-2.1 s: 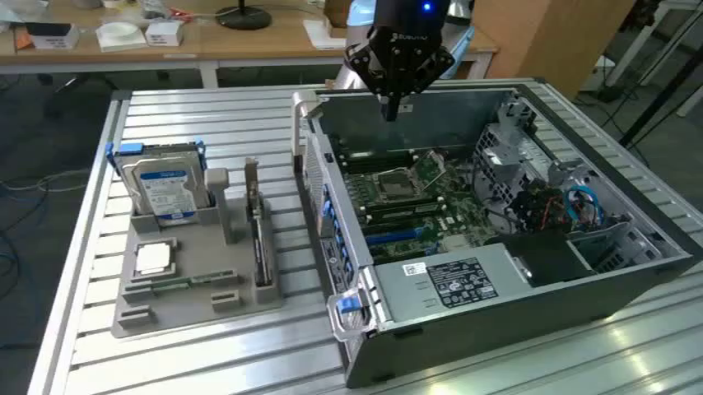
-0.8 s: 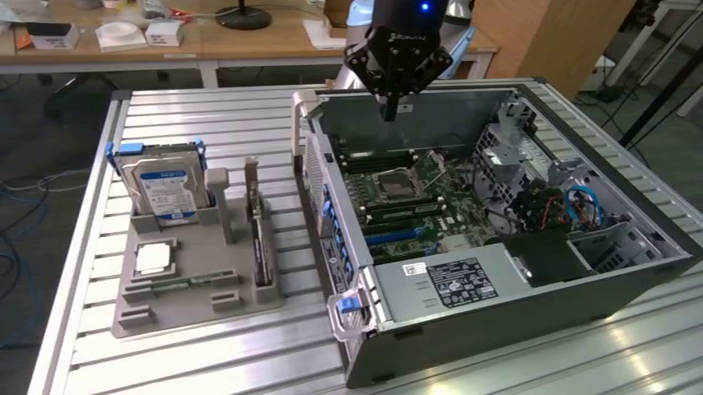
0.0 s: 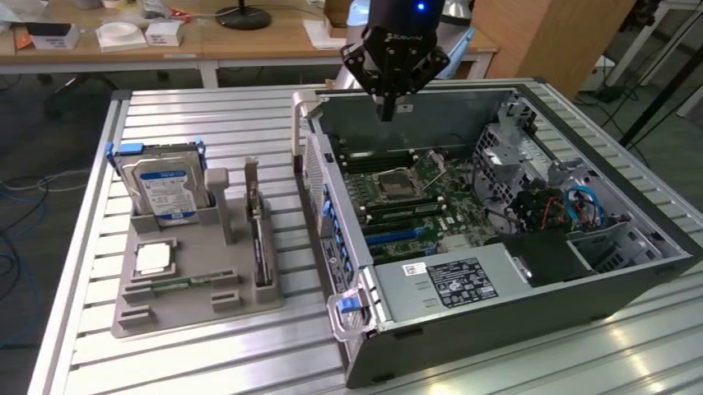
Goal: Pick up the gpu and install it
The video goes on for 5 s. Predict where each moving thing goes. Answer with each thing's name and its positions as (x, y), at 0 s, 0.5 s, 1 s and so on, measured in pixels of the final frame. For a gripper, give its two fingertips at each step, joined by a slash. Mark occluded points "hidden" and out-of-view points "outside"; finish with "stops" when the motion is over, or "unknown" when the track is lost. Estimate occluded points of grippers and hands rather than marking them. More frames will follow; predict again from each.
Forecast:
gripper: (383, 118)/(383, 118) (382, 118)/(381, 118) (380, 118)/(380, 118) (378, 118)/(378, 118) (377, 118)/(376, 118) (375, 118)/(375, 118) (374, 118)/(373, 118) (372, 119)/(372, 119) (369, 119)/(369, 119) (364, 119)/(364, 119) (359, 120)/(358, 120)

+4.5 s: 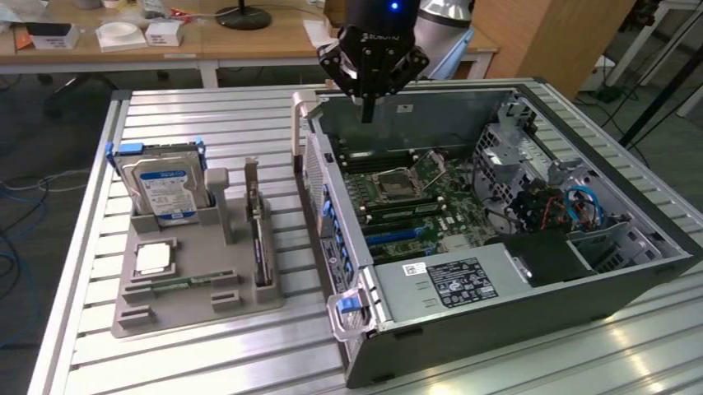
gripper: (364, 119)/(364, 119) (359, 120)/(358, 120) (354, 120)/(354, 120) (350, 120)/(349, 120) (345, 121)/(345, 121) (340, 121)/(340, 121) (335, 122)/(335, 122) (331, 122)/(330, 122) (326, 123)/(325, 123) (320, 123)/(320, 123) (315, 124)/(315, 124)

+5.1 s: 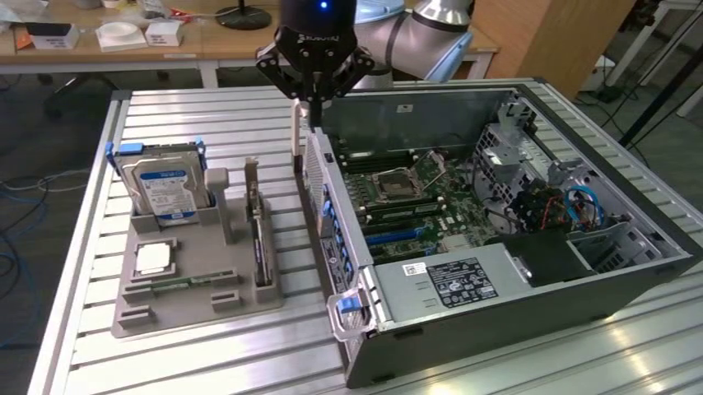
gripper: (314, 124)/(314, 124) (309, 124)/(308, 124) (303, 125)/(303, 125) (297, 125)/(296, 125) (292, 126)/(291, 126) (289, 126)/(288, 126) (286, 126)/(285, 126) (282, 126)/(282, 126) (279, 127)/(278, 127) (275, 127)/(275, 127) (272, 127)/(272, 127)

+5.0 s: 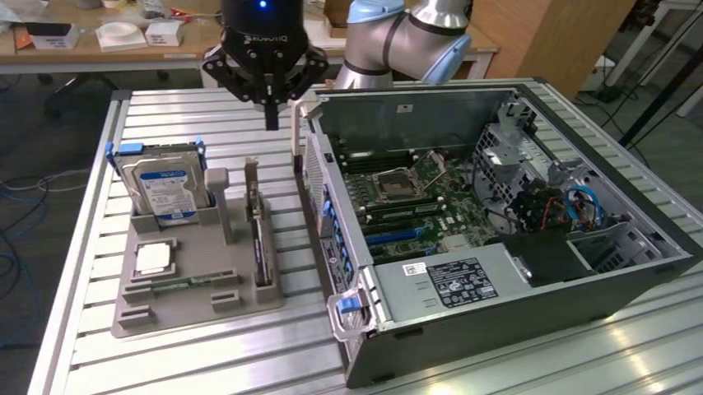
gripper: (272, 127)/(272, 127) (268, 127)/(267, 128) (263, 128)/(262, 128) (258, 128)/(257, 128) (253, 129)/(253, 129) (249, 129)/(248, 129) (243, 130)/(243, 130) (241, 130)/(241, 130) stops

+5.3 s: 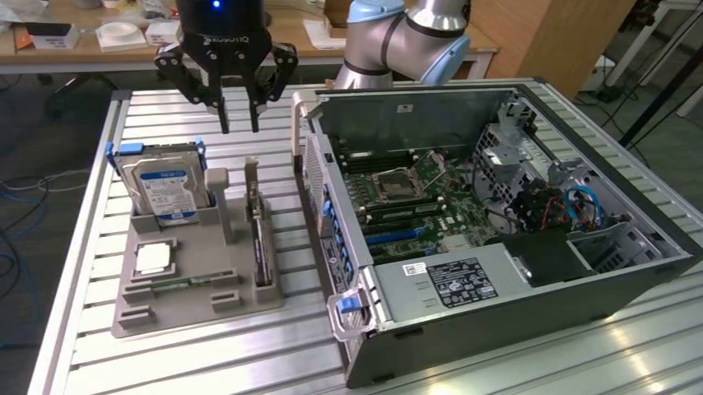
gripper: (249, 130)/(233, 130) (255, 129)/(227, 130) (255, 129)/(227, 130) (255, 130)/(227, 131) (255, 132)/(227, 133) (255, 133)/(228, 134) (255, 134)/(228, 135) (255, 136)/(228, 137) (255, 137)/(228, 139) (256, 140)/(229, 141) (256, 144)/(229, 145)

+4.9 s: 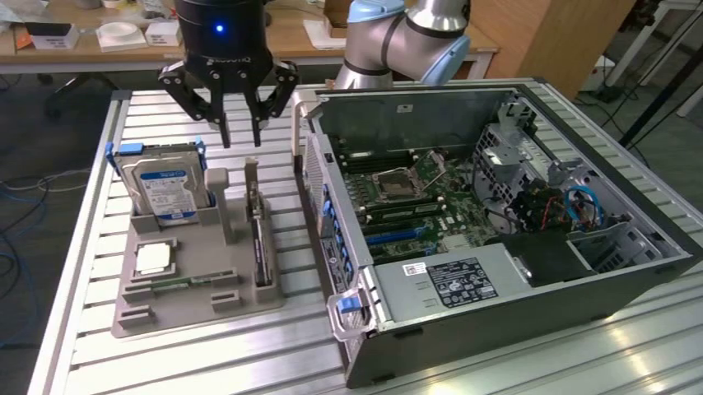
gripper: (256, 143)/(229, 144) (257, 147)/(230, 149) (257, 152)/(230, 153) (258, 156)/(231, 158) (259, 160)/(231, 162) (259, 165)/(232, 166) (259, 169)/(232, 170) (259, 172)/(233, 174) (260, 176)/(233, 178) (260, 180)/(233, 182) (260, 183)/(234, 185)

